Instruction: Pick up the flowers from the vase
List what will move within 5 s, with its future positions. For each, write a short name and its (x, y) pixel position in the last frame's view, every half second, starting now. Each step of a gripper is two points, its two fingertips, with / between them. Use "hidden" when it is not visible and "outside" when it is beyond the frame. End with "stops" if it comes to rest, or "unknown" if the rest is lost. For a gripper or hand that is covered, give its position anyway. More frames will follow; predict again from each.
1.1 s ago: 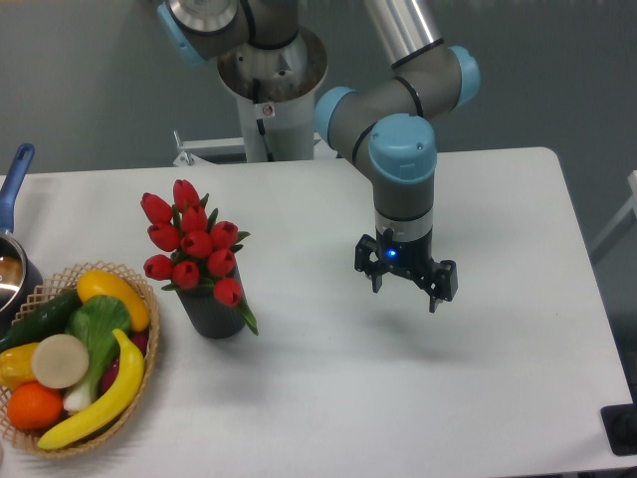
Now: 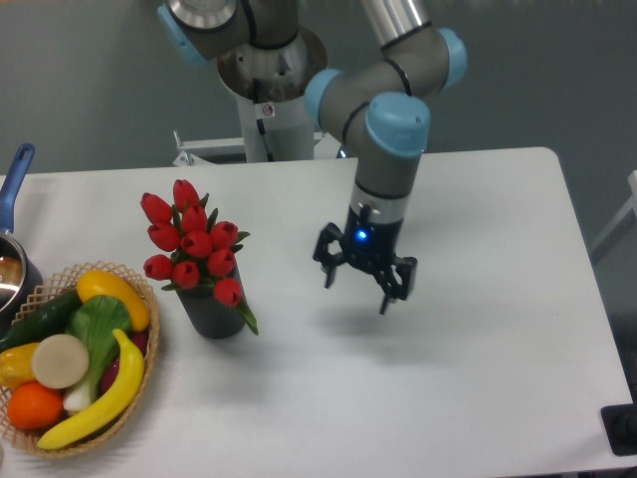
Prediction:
red tulip bouquet: (196, 250) (196, 250) (196, 250) (196, 252) (195, 254) (198, 255) (199, 242) (220, 222) (250, 199) (308, 181) (384, 215)
gripper: (375, 313)/(324, 288) (336, 270)/(285, 244) (299, 260)/(251, 232) (227, 279)/(185, 238) (217, 286)/(187, 255) (198, 271)/(198, 271) (196, 259)/(196, 259) (204, 248)/(204, 248) (217, 228)/(217, 228) (265, 207)/(265, 207) (367, 244)/(367, 244)

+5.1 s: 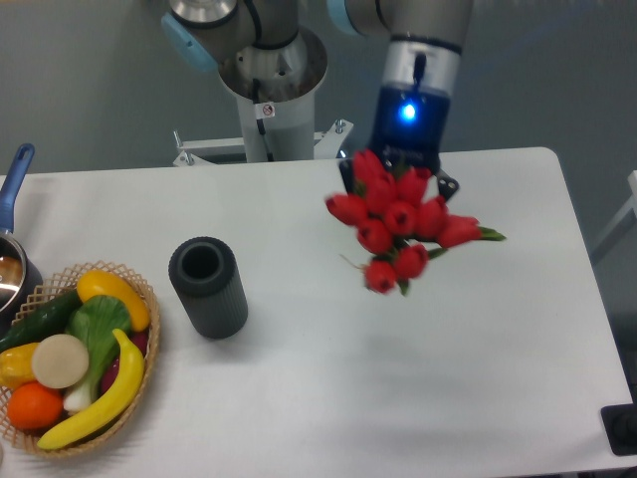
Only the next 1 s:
red tulip bouquet: (401, 222) (434, 305) (434, 330)
gripper: (390, 253)/(390, 253) (426, 310)/(426, 310) (431, 309)/(431, 309)

